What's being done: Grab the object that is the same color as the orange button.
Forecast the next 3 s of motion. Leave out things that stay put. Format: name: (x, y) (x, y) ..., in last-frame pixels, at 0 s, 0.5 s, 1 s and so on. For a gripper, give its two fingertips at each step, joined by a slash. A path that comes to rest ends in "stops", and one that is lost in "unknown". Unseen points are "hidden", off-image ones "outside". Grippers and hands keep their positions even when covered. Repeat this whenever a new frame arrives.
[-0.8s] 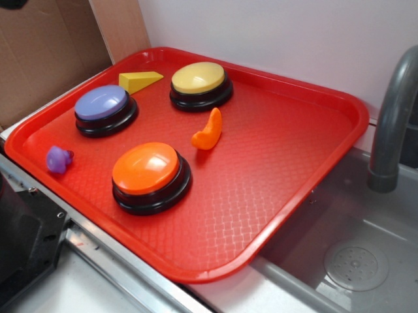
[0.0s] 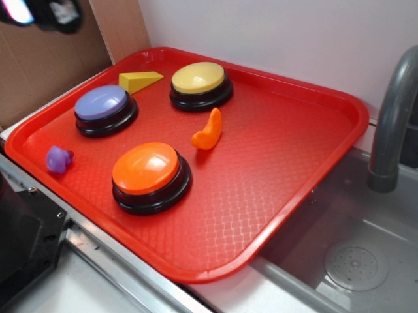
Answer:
orange curved toy pepper: (209, 132) (209, 132) (209, 132) (209, 132) (203, 134) (187, 120) (145, 81)
robot's right gripper: (36, 24)/(73, 28) (130, 68)/(180, 65) (175, 106)/(228, 105) (191, 130)/(241, 130) (194, 142)/(228, 139) (193, 139)/(217, 139) (150, 84)/(171, 87)

